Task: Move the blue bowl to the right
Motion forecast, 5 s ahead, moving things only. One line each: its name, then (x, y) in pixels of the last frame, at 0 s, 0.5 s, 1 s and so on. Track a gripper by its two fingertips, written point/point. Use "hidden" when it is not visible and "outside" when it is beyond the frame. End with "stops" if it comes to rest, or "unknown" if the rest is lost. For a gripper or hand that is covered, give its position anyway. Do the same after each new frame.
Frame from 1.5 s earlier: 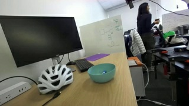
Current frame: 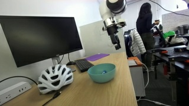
teal blue bowl: (102, 73) (102, 73) (101, 73) (101, 74) (104, 70) (108, 61) (112, 57) (115, 57) (116, 59) stops
gripper: (119, 49)/(118, 50) (113, 60)/(110, 62) (109, 67)/(107, 69) (107, 68)/(107, 69) (106, 65)/(105, 65) (112, 57)/(112, 57) (118, 53)/(118, 54) (121, 55)/(120, 55) (122, 56)/(122, 56) (121, 56)/(121, 56) (120, 50)/(117, 51)

